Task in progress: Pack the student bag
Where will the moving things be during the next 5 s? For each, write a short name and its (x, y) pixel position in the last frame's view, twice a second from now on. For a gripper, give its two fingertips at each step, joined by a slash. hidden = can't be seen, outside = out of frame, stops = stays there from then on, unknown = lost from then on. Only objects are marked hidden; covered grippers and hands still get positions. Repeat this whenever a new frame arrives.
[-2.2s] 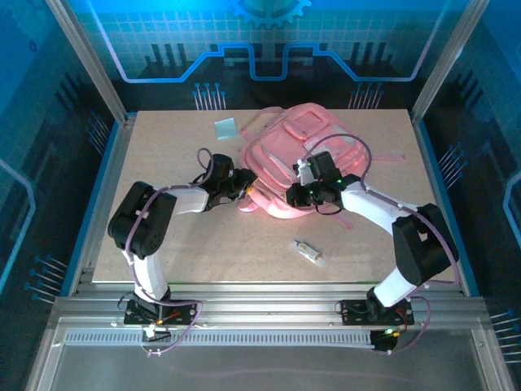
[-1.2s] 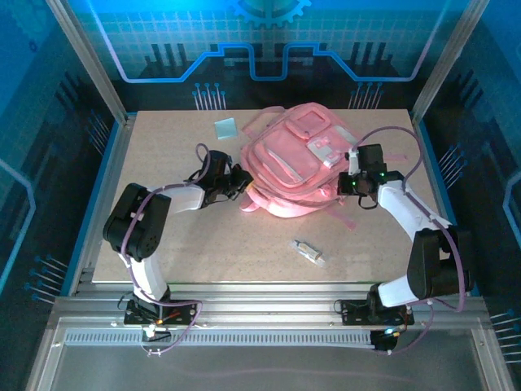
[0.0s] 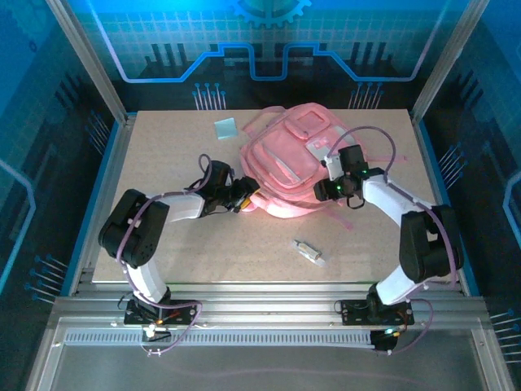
robot's left gripper: (249, 200)/(258, 189) (244, 199)/(254, 188) (243, 199)/(253, 188) (243, 199)/(252, 188) (242, 198)/(252, 188) (241, 198)/(250, 187) (241, 198)/(250, 187) (245, 192)/(251, 187) (248, 192)/(248, 191) stops
robot's right gripper: (318, 192)/(331, 188) (321, 192)/(326, 190) (321, 188)/(325, 186) (320, 187)/(328, 184) (317, 185)/(329, 187) (312, 184)/(320, 187) (313, 186)/(318, 188) (317, 184)/(317, 184) (331, 180)/(331, 180) (339, 179)/(339, 179) (329, 166)/(345, 175)

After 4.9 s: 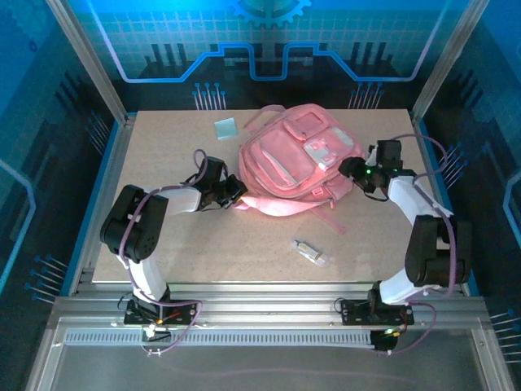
robot's left gripper: (245, 192)/(246, 191) (247, 193)/(248, 192) (249, 194)/(250, 193) (250, 195)/(251, 194) (251, 196)/(252, 195) (252, 197)/(253, 196) (244, 193)/(255, 187) (268, 193)/(282, 194) (281, 186)/(295, 189) (284, 200)/(295, 201) (286, 200)/(290, 200)
robot's right gripper: (341, 169)/(353, 178) (291, 171)/(311, 174) (283, 176)/(305, 178) (292, 176)/(315, 178) (281, 183)/(301, 187) (281, 187)/(302, 189) (298, 184)/(309, 187) (300, 180)/(300, 180) (303, 176)/(303, 176) stops

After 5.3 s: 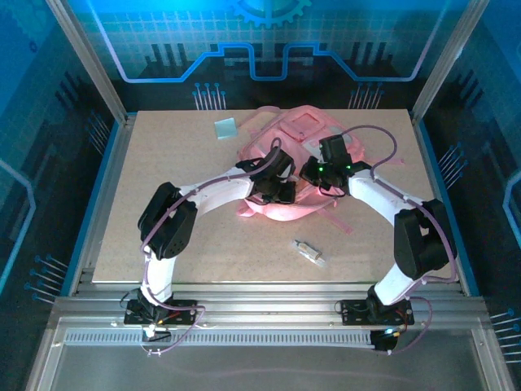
pink backpack: (300, 162) (300, 162) (300, 161) (301, 161) (304, 162) (307, 165) (309, 167) (306, 167) (308, 166) stops
robot's left gripper: (289, 199)/(290, 199) (295, 191)/(299, 191) (294, 193)/(298, 193) (287, 194)/(287, 194) (265, 183)/(265, 183) (296, 183)/(296, 183) (305, 187)/(305, 187) (298, 197)/(298, 197) (266, 188)/(266, 188) (260, 162)/(260, 162) (245, 156)/(265, 160)
robot's right gripper: (303, 174)/(303, 174) (304, 175)/(304, 175) (305, 175)/(305, 175) (307, 175)/(307, 175) (314, 173)/(314, 173) (324, 158)/(337, 170) (324, 176)/(333, 190) (319, 186)/(319, 186) (324, 184)/(324, 185) (319, 174)/(319, 174) (315, 169)/(329, 177)

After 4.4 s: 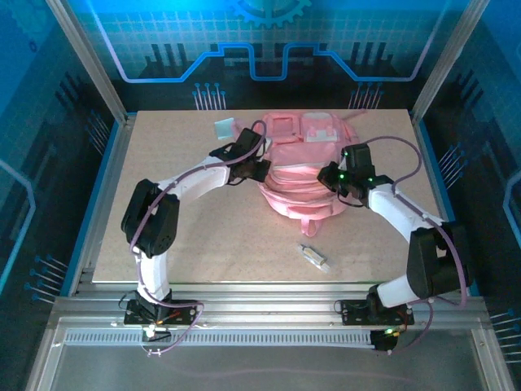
small clear glue bottle: (314, 257) (314, 257) (314, 257) (314, 257) (314, 257) (314, 257) (314, 257) (313, 257) (313, 245) (324, 194) (316, 176)
robot's left gripper: (260, 168)/(260, 168) (242, 156)/(259, 159) (275, 167)/(293, 177) (290, 175)/(303, 191) (299, 180)/(299, 180) (295, 159)/(295, 159) (294, 150)/(294, 150) (295, 151)/(295, 151) (295, 150)/(295, 150) (296, 149)/(296, 149) (301, 148)/(301, 148)
robot's right gripper: (321, 177)/(321, 177) (314, 171)/(325, 177) (332, 179)/(354, 189) (349, 188)/(370, 201) (342, 196)/(362, 209) (309, 226)/(334, 231) (299, 254)/(326, 248) (305, 260)/(321, 252) (305, 250)/(317, 245) (322, 186)/(333, 189) (318, 163)/(324, 172)

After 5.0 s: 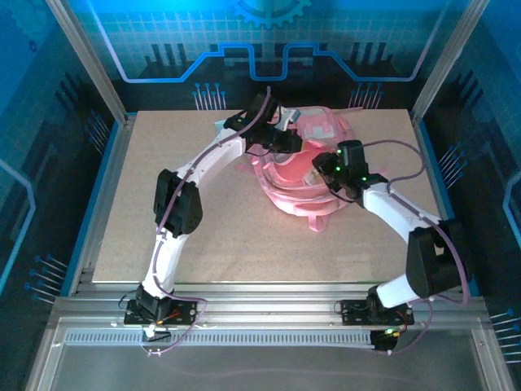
pink backpack: (305, 160) (304, 160) (304, 160) (298, 160) (299, 163) (311, 169) (315, 169) (318, 166) stops
small clear glue bottle: (315, 175) (307, 168) (305, 168) hidden hidden hidden hidden hidden hidden hidden hidden
robot's left gripper: (302, 148)/(302, 148) (302, 145)/(303, 145) (307, 147)/(307, 147) (305, 146)/(305, 146) (317, 151)/(317, 151) (318, 170)/(334, 167) (263, 180)/(286, 174) (276, 161)/(297, 155) (248, 129)/(271, 124) (220, 133)/(244, 132) (213, 143)/(235, 136)
robot's right gripper: (316, 162)/(322, 171) (304, 152)/(313, 170) (311, 155)/(315, 163) (302, 152)/(305, 157) (321, 154)/(328, 161) (361, 154)/(381, 170) (345, 157)/(356, 164) (349, 177)/(355, 181) (338, 175)/(353, 186) (336, 171)/(354, 184) (337, 168)/(355, 181)

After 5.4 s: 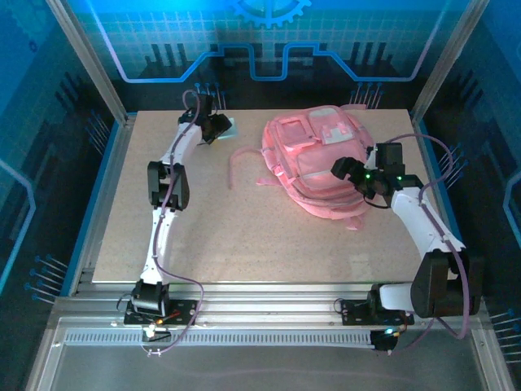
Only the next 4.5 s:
light blue sticky note pad: (226, 128) (233, 126) (243, 152) (244, 187) (250, 212) (251, 212) (252, 212) (251, 211) (250, 210) (252, 205)
robot's left gripper: (215, 137)/(226, 128) (225, 133)/(225, 133) (234, 159)/(234, 159) (237, 196)/(237, 196) (238, 218)/(238, 218) stops
robot's right gripper: (335, 169)/(354, 183) (336, 168)/(355, 181) (333, 167)/(353, 179) (302, 179)/(324, 187) (261, 207)/(278, 209) (254, 218)/(265, 220) (256, 218)/(269, 219) (253, 217)/(263, 219) (249, 210)/(257, 213) (253, 215)/(253, 215)

